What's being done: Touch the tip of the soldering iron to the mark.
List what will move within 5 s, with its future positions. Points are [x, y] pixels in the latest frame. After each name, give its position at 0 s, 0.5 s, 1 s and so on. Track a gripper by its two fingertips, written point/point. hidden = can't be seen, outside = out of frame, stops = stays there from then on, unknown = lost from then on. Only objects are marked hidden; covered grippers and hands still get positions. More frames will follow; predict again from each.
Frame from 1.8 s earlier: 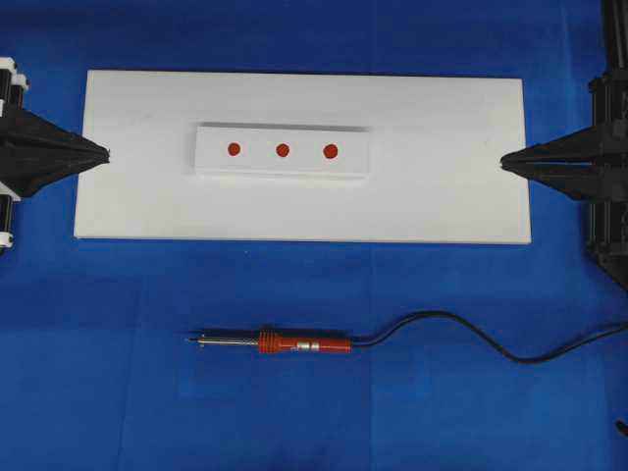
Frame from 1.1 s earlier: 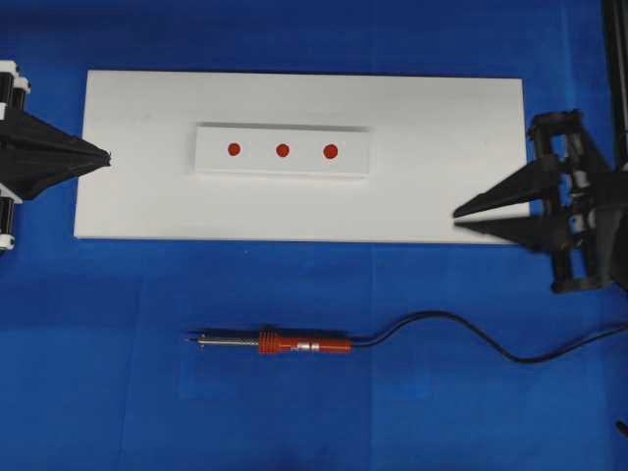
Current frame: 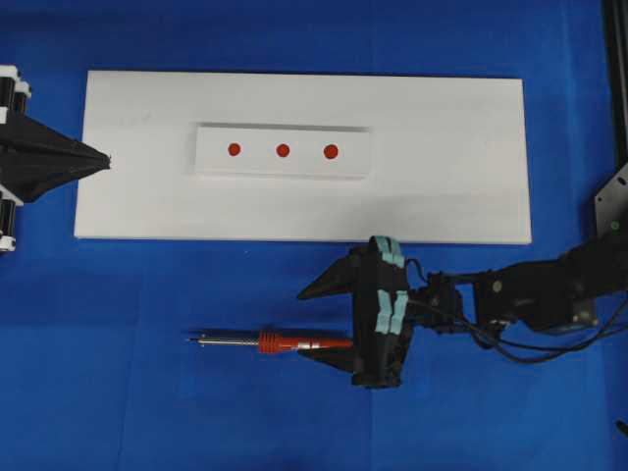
red-handled soldering iron: [275, 343] [275, 343] [283, 333] [292, 323] [300, 312] [309, 238] [317, 156] [326, 129] [339, 136] stops
robot's right gripper: [304, 357]/[308, 296] [286, 372]/[292, 318] [292, 351]/[293, 343] [300, 340]/[300, 332] [324, 321]/[323, 310] [328, 280]/[327, 270] [340, 163]/[341, 153] [344, 133]/[344, 124] [364, 146]/[365, 137] stops

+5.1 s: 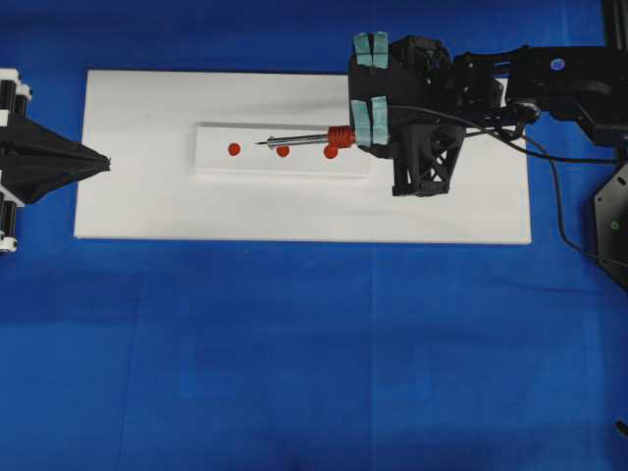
red-handled soldering iron: [342, 136] [320, 141] [300, 150] [300, 147] [300, 147] [300, 147] [304, 143] [312, 132] [320, 122] [336, 122] [379, 125]
robot's right gripper: [363, 145]/[363, 136] [341, 149]/[342, 140] [330, 155]/[331, 147] [331, 152]/[332, 144] [332, 152]/[332, 144] [332, 152]/[333, 144] [332, 152]/[333, 144] [333, 149]/[333, 141] [342, 128]/[343, 119] [353, 127]/[354, 119] [405, 135]/[407, 126]

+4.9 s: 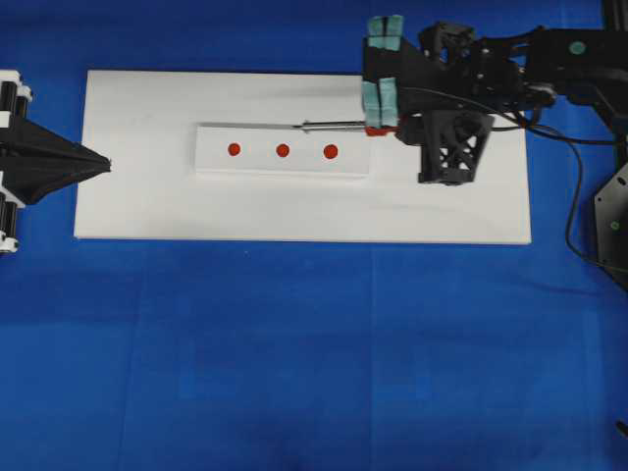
red-handled soldering iron: [378, 125] [385, 126] [381, 128] [378, 130] [356, 145] [343, 152] [344, 152] [344, 151] [347, 146] [354, 133] [364, 123]
robot's right gripper: [399, 134]/[400, 125] [407, 135]/[408, 126] [406, 135]/[407, 126] [402, 139]/[404, 130] [381, 156]/[382, 148] [380, 160]/[381, 152] [381, 159]/[382, 151] [383, 159]/[384, 151] [383, 159]/[384, 151] [383, 159]/[384, 151] [392, 123]/[393, 114]

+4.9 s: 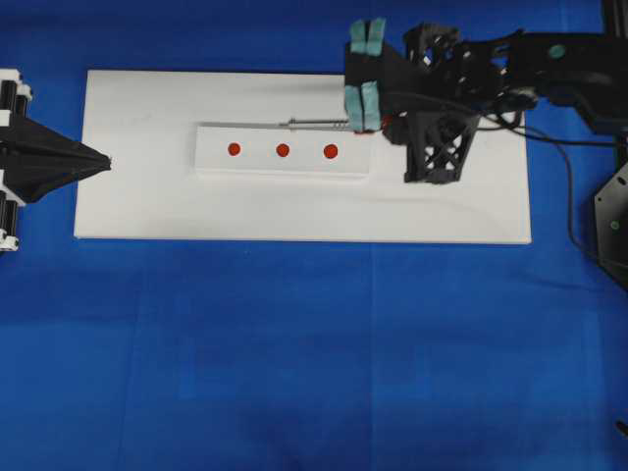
red-handled soldering iron: [359, 124] [381, 121] [416, 122] [443, 127] [430, 132] [413, 140] [398, 149] [398, 149] [397, 150] [397, 150] [400, 145]
robot's right gripper: [388, 132]/[389, 123] [394, 121]/[395, 112] [448, 133]/[449, 124] [470, 135]/[471, 126] [461, 137]/[463, 128] [435, 151]/[436, 143] [435, 158]/[436, 150] stops

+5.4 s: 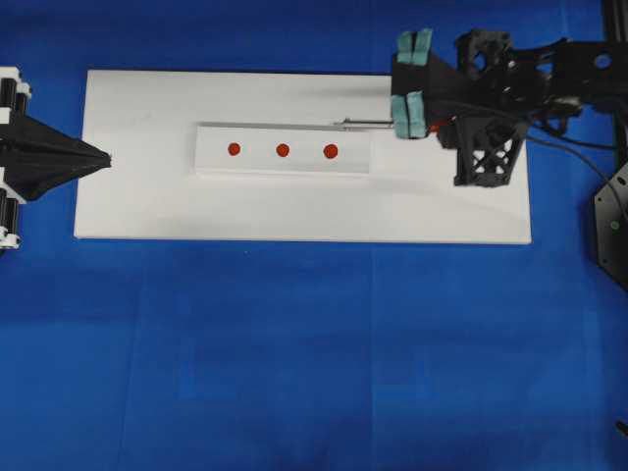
red-handled soldering iron: [411, 125] [421, 112] [422, 171] [428, 278] [409, 311] [322, 301] [277, 301] [264, 316] [265, 325] stops
robot's left gripper: [107, 154]/[106, 160] [106, 154]/[106, 160] [106, 154]/[106, 160] [107, 154]/[106, 160] [106, 154]/[106, 159] [103, 152]/[103, 158] [93, 149]/[92, 155] stops
robot's right gripper: [441, 136]/[443, 128] [447, 123]/[448, 114] [446, 180]/[448, 171] [455, 279]/[457, 269] [442, 315]/[443, 305] [343, 308]/[345, 298] [302, 301]/[303, 291] [289, 321]/[290, 312] [286, 332]/[287, 323] [279, 335]/[280, 326] [279, 349]/[282, 310]

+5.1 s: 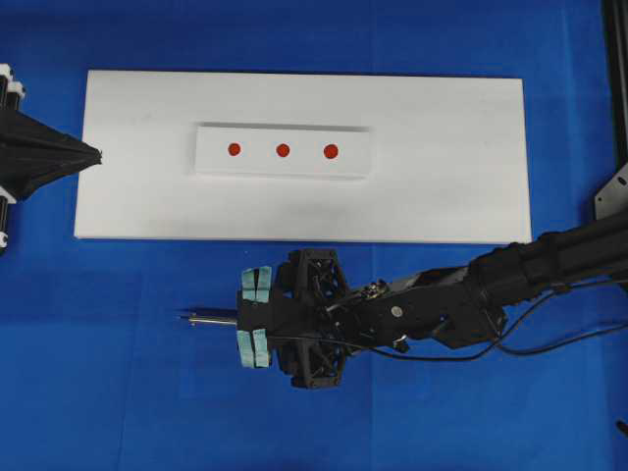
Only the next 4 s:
robot's right gripper: [277, 357]/[282, 299] [276, 359]/[282, 290] [284, 346]/[291, 272] [280, 211]/[299, 143] [329, 194]/[349, 124] [455, 186]/[470, 112] [530, 192]/[540, 123] [532, 198]/[542, 131] [533, 198]/[542, 131]

